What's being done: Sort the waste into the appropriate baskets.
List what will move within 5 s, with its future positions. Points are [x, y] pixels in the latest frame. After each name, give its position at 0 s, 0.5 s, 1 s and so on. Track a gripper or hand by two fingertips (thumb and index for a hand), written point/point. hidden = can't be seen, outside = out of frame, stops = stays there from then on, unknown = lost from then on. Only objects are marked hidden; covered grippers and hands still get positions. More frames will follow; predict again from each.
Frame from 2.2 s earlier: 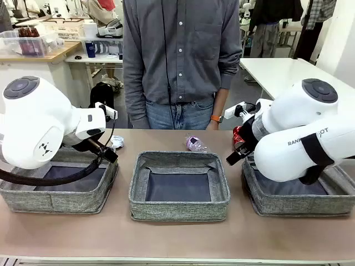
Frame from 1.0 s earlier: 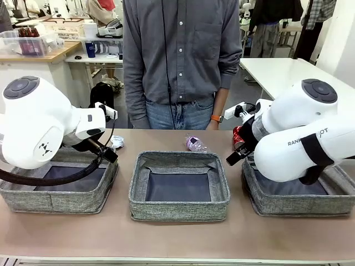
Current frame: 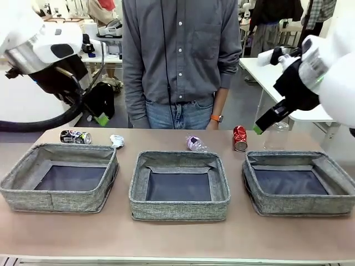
hand on the right: [206, 139]/[209, 147] [206, 139]/[209, 147] [206, 139]/[209, 147] [206, 138]/[210, 146] [210, 127]/[212, 134] [229, 113]/[236, 118] [250, 114]/[269, 121] [248, 117]/[268, 124] stops
robot's left gripper: [102, 123]/[82, 112] [80, 110]/[79, 121] [58, 82]/[71, 110] stops
robot's right gripper: [278, 117]/[256, 130] [274, 122]/[259, 112] [288, 102]/[296, 70] [286, 107]/[291, 75] [289, 108]/[294, 75] [288, 108]/[294, 75] [288, 107]/[294, 75] [288, 107]/[294, 74] [291, 101]/[297, 78] [296, 92]/[304, 98] [302, 87]/[303, 100]

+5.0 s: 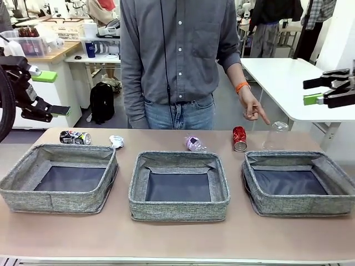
robot's right gripper: [302, 87]/[303, 100] [308, 101]/[313, 112] [304, 121]/[306, 133] [300, 123]/[304, 135] [293, 125]/[296, 136] [287, 129]/[288, 139] [276, 133]/[278, 142] [270, 133]/[273, 142] [266, 134]/[268, 141] [266, 136]/[267, 139] [268, 137]/[269, 138]

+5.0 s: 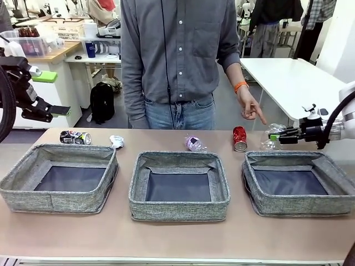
clear plastic cup: [273, 137] [284, 131] [308, 108] [314, 94] [305, 91] [295, 87] [286, 83] [277, 80] [258, 70] [226, 51] [196, 36]
hand on the right: [247, 116]/[266, 124] [247, 116]/[266, 123] [224, 128]/[233, 136] [208, 137]/[211, 146] [208, 137]/[210, 146] stops
robot's right gripper: [268, 137]/[269, 138] [274, 135]/[274, 136] [307, 104]/[307, 105] [314, 105]/[314, 105] [314, 104]/[314, 104] [315, 105]/[315, 106] [315, 105]/[315, 106] [311, 105]/[310, 105] [240, 66]/[239, 66] [222, 46]/[220, 46] [190, 44]/[188, 44]

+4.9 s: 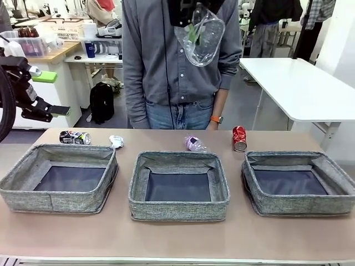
clear plastic cup: [200, 37] [192, 36] [192, 37] [192, 37] [192, 37] [192, 37] [192, 37] [192, 37] [199, 35] [225, 42] [277, 96]
hand on the right: [206, 139]/[209, 148] [205, 139]/[209, 148] [205, 139]/[208, 147] [204, 139]/[207, 147] [204, 138]/[207, 147] [208, 115]/[209, 121] [241, 117]/[251, 126] [256, 128]/[278, 141] stops
robot's right gripper: [194, 44]/[192, 45] [188, 46]/[187, 46] [188, 46]/[187, 46] [188, 46]/[187, 46] [188, 46]/[187, 46] [188, 46]/[187, 46] [188, 46]/[187, 46] [188, 46]/[187, 46] [189, 47]/[187, 47] [219, 39]/[217, 39] [272, 93]/[271, 93]

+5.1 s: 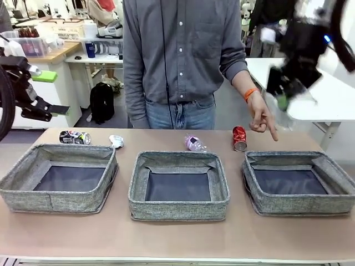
clear plastic cup: [288, 106] [299, 138] [308, 163] [310, 163] [305, 162] [292, 177] [283, 185] [281, 184] stops
hand on the right: [255, 126]/[277, 140] [255, 126]/[276, 140] [254, 127]/[276, 140] [254, 128]/[275, 141] [254, 129]/[275, 142] [254, 128]/[275, 141] [241, 119]/[253, 129] [221, 105]/[218, 109] [205, 129]/[206, 138] [198, 137]/[201, 146] [199, 138]/[201, 147]
robot's right gripper: [281, 110]/[280, 110] [298, 165]/[296, 165] [301, 161]/[300, 161] [302, 163]/[301, 163] [304, 159]/[294, 160] [310, 158]/[292, 159] [313, 157]/[291, 157] [294, 145]/[277, 129] [268, 98]/[270, 61] [263, 101]/[264, 64] [266, 100]/[267, 63]

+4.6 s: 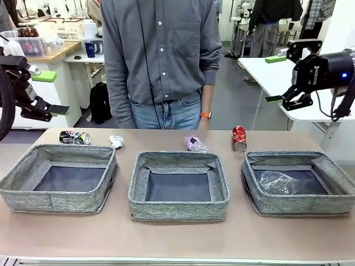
hand on the right: [197, 137]/[200, 146] [199, 138]/[202, 147] [201, 138]/[204, 147] [201, 138]/[204, 147] [202, 138]/[205, 147] [203, 138]/[206, 147] [204, 138]/[207, 147] stops
robot's left gripper: [56, 80]/[69, 109] [56, 80]/[69, 109] [56, 80]/[69, 109] [56, 80]/[69, 109] [56, 80]/[69, 109] [56, 80]/[69, 109] [66, 99]/[65, 118] [62, 115]/[44, 111] [71, 131]/[64, 115] [71, 126]/[63, 110] [56, 140]/[65, 124]

